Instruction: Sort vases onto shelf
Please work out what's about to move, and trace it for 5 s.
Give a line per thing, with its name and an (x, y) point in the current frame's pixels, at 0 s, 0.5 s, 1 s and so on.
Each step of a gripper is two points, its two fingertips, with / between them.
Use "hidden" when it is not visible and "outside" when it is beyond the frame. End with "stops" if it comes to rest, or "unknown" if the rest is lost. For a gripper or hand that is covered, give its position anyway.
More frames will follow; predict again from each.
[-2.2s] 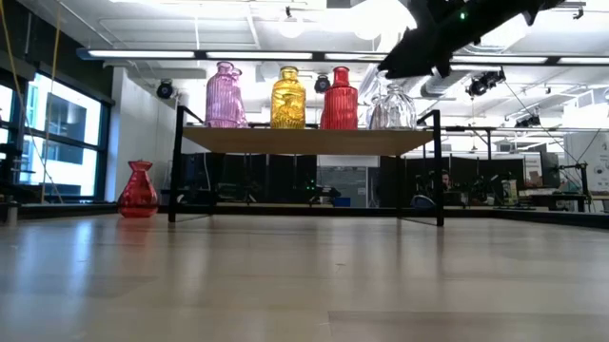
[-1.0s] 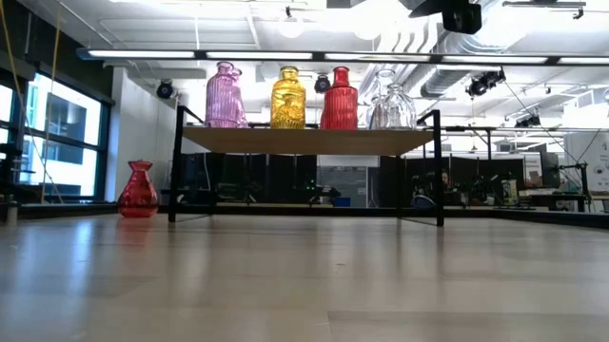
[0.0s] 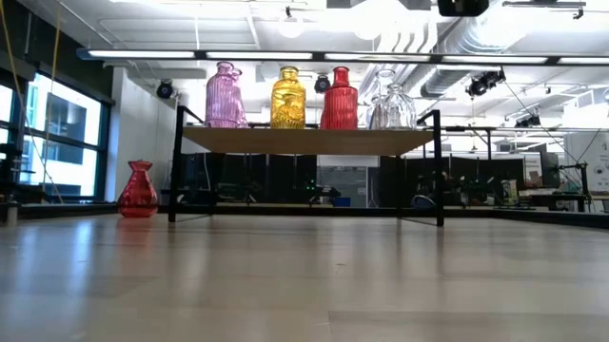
yellow ribbed glass vase: hidden hidden hidden hidden hidden hidden hidden hidden hidden (121, 78) (211, 79)
robot's left gripper: outside outside outside outside outside outside outside outside outside (122, 46)/(121, 44) (196, 54)/(196, 52)

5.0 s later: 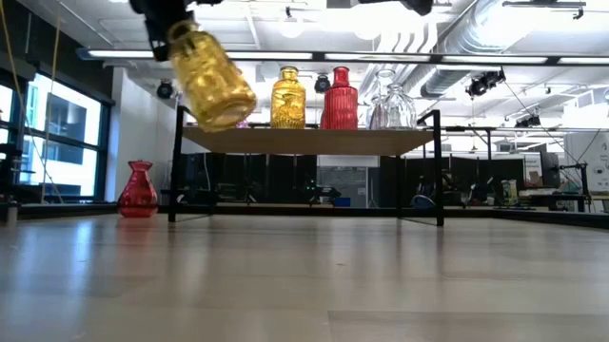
yellow ribbed glass vase: (211, 79) (253, 65) (284, 64) (301, 63) (313, 60) (317, 67) (312, 71) (313, 71) (308, 76) (301, 81) (297, 83)
robot's left gripper: (196, 54)/(196, 52) (240, 43)/(240, 42) (264, 46)/(264, 45) (284, 45)/(284, 44) (291, 40)/(291, 39) (296, 46)/(296, 45) (294, 49)/(294, 47) (292, 49)/(293, 47) (292, 51)/(292, 49) (284, 57)/(285, 55) (282, 59)/(282, 58)
robot's right gripper: outside outside/(311, 17) (282, 5)/(288, 29) (282, 7)/(287, 29) (285, 16)/(291, 36) (291, 27)/(294, 43) (293, 35)/(295, 43) (292, 34)/(294, 44) (282, 43)/(288, 59) (275, 48)/(281, 63) (272, 44)/(279, 58)

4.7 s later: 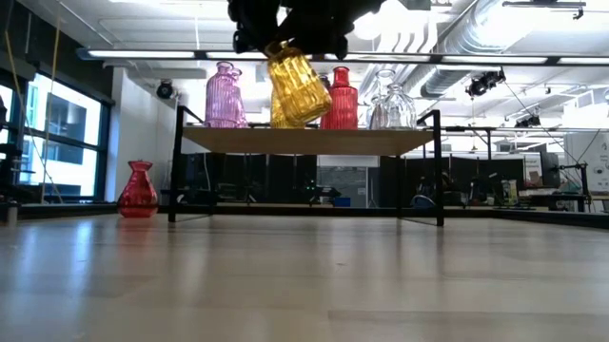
yellow ribbed glass vase: (298, 84) (297, 83) (298, 85) (298, 87) (306, 78) (317, 72) (318, 73) (315, 75) (311, 73) (306, 71) (304, 73)
robot's left gripper: (283, 58)/(283, 57) (281, 59)/(282, 57) (282, 60)/(283, 59) (285, 61)/(285, 60) (287, 56)/(287, 54) (294, 52)/(295, 50) (300, 47)/(301, 45) (301, 47)/(302, 45) (297, 51)/(300, 39) (293, 42)/(296, 31) (286, 48)/(289, 33)

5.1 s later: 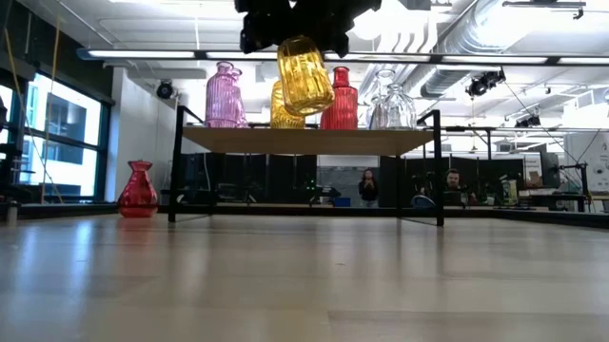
yellow ribbed glass vase: (304, 73) (316, 85) (312, 83) (297, 71) (289, 63) (277, 79) (286, 92) (283, 105) (260, 166) (190, 186) (112, 199)
robot's left gripper: (285, 48)/(288, 32) (278, 35)/(280, 25) (270, 14)/(271, 8) outside outside outside outside outside outside outside (145, 60)/(142, 55)
robot's right gripper: (280, 47)/(285, 57) (290, 62)/(295, 70) (285, 54)/(290, 63) (277, 46)/(283, 55) (273, 32)/(282, 40) (261, 48)/(274, 54) (267, 56)/(281, 62) (270, 62)/(280, 67) (272, 74)/(283, 77) (266, 67)/(276, 72) (263, 65)/(273, 70)

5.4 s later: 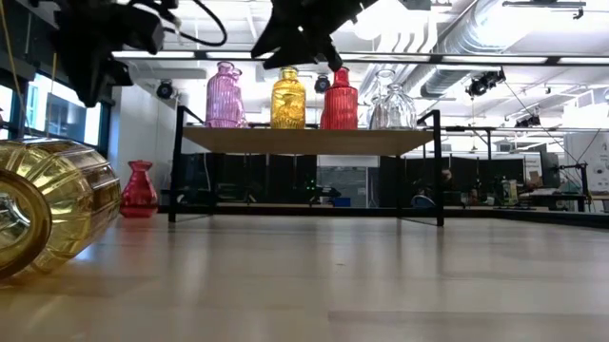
yellow ribbed glass vase: (50, 209) (50, 209) (50, 209) (50, 209) (50, 209) (50, 209) (50, 209) (47, 208) (41, 208) (31, 207) (19, 209)
robot's left gripper: (90, 107)/(86, 103) (94, 81)/(88, 76) (114, 42)/(106, 34) (82, 59)/(70, 49) (46, 96)/(31, 87) (62, 146)/(48, 140) (23, 154)/(6, 147) (28, 151)/(12, 144) (29, 152)/(13, 145) outside outside
robot's right gripper: (253, 55)/(263, 64) (247, 23)/(261, 45) outside/(258, 35) (243, 1)/(263, 50) (150, 78)/(181, 116) outside/(96, 65) outside outside outside/(26, 235) outside/(46, 253) outside

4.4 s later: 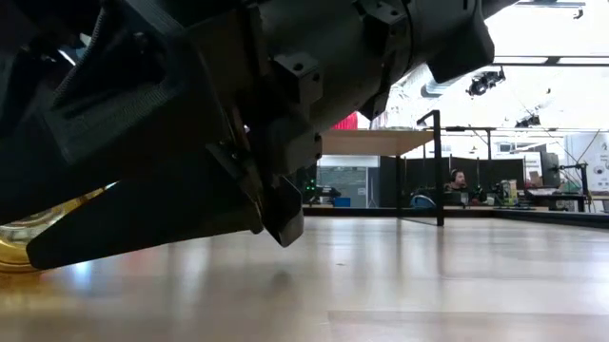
yellow ribbed glass vase: (34, 207) (19, 209) (20, 209) (20, 210) (21, 210) (10, 210) (8, 211) (36, 211) (62, 211) (68, 210) (81, 210)
robot's left gripper: outside outside outside outside outside outside outside outside outside outside (9, 178)/outside
robot's right gripper: outside/(45, 253) outside (86, 164)/(129, 182) (75, 168)/(119, 184) (37, 170)/(89, 184) (1, 182)/(65, 197) (7, 186)/(69, 200) outside/(63, 204) (68, 214)/(120, 228) (86, 222)/(135, 237) (89, 210)/(135, 227)

